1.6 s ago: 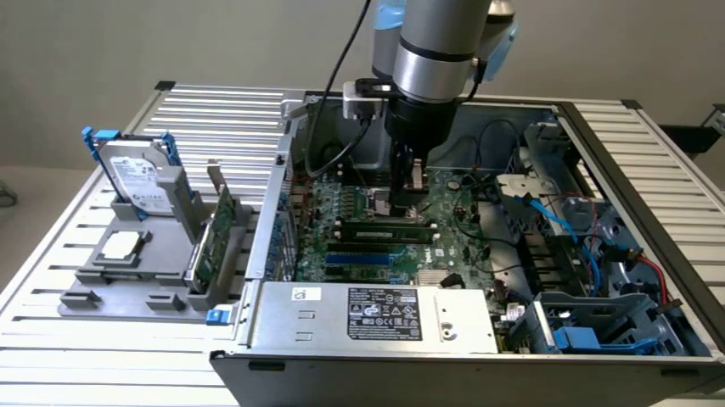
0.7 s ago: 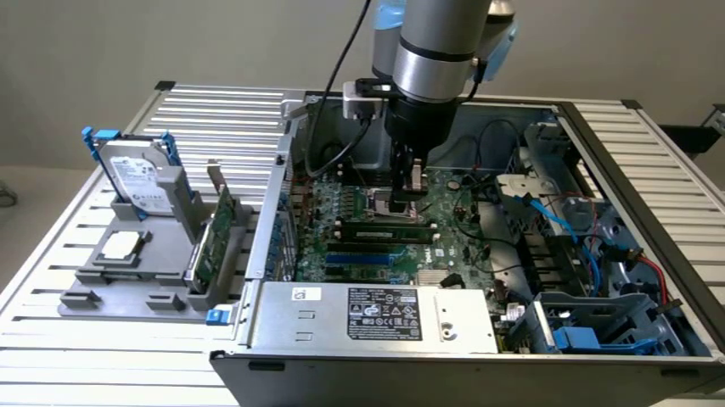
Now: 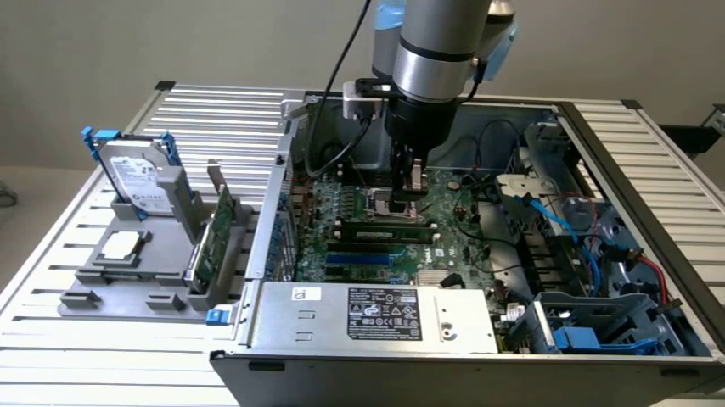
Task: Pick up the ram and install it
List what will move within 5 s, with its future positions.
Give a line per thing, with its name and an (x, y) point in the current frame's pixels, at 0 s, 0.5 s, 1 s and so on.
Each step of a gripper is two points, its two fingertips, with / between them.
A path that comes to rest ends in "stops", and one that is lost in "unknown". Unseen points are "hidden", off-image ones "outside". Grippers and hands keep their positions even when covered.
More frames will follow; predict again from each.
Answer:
gripper: (395, 207)/(395, 208) (395, 207)/(395, 208) (395, 210)/(395, 210) (392, 214)/(392, 214) (390, 218)/(391, 219) (389, 222)/(389, 222) (389, 222)/(389, 222) (388, 222)/(388, 223) (384, 222)/(384, 222) (379, 222)/(379, 222) (375, 222)/(375, 222)

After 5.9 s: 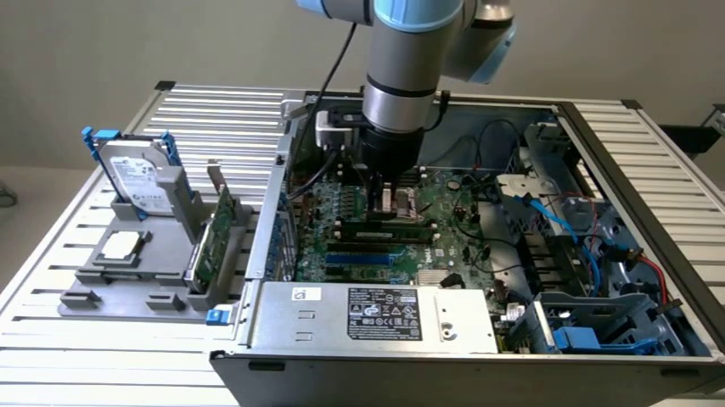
gripper: (372, 225)/(372, 225) (371, 226)/(371, 227) (371, 224)/(371, 224) (379, 219)/(379, 219) (394, 219)/(395, 219) (409, 219)/(409, 220) (412, 220)/(413, 220) (413, 223)/(413, 223) stops

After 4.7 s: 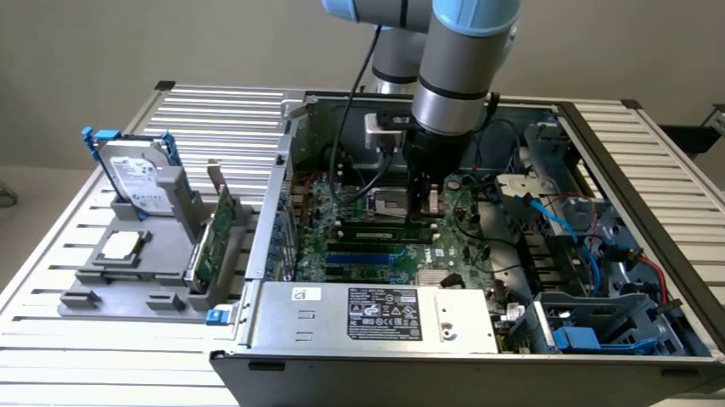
gripper: (410, 226)/(411, 226) (409, 228)/(409, 228) (410, 224)/(410, 224) (407, 223)/(407, 223) (397, 223)/(397, 223) (392, 220)/(392, 221) stops

